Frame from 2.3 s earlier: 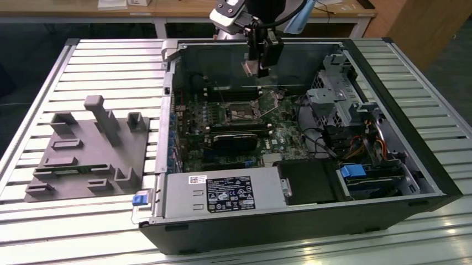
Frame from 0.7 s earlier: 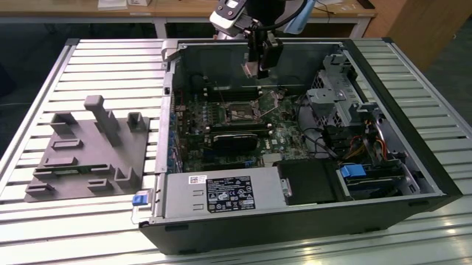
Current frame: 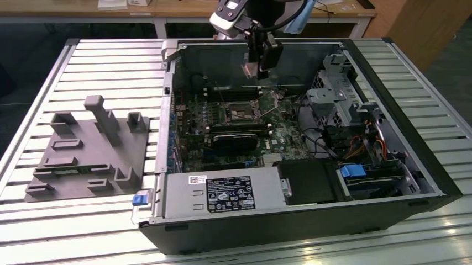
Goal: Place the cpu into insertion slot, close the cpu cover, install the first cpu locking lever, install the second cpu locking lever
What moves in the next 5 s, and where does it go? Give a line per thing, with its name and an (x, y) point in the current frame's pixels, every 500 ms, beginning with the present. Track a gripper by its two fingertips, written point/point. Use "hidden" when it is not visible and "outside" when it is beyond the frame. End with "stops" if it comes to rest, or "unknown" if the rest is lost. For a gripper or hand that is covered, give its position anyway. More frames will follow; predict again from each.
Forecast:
silver cpu chip: (254, 69) (254, 71) (253, 72) (253, 73) (252, 74) (252, 75) (251, 75) (251, 76) (251, 78) (250, 80) (249, 83)
gripper: (260, 84)/(253, 70) (260, 85)/(253, 71) (259, 87)/(254, 73) (258, 88)/(253, 74) (258, 88)/(252, 74) (257, 89)/(252, 75) (257, 90)/(252, 76) (257, 90)/(251, 77) (256, 91)/(251, 78) (256, 93)/(251, 79) (255, 96)/(251, 82)

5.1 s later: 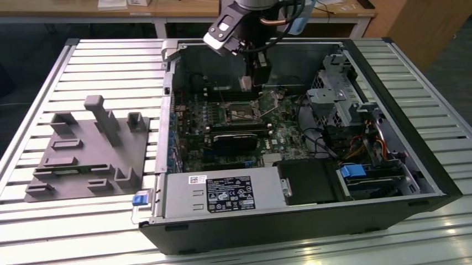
silver cpu chip: (249, 83) (248, 85) (247, 87) (245, 89) (244, 91) (243, 92) (242, 94) (242, 96) (241, 99) (241, 101) (241, 103)
gripper: (255, 96)/(251, 83) (253, 99)/(249, 85) (251, 101)/(247, 88) (250, 102)/(246, 89) (249, 104)/(245, 90) (248, 105)/(245, 91) (248, 107)/(244, 94) (247, 109)/(243, 95) (246, 111)/(243, 98) (246, 113)/(243, 100) (245, 115)/(242, 102)

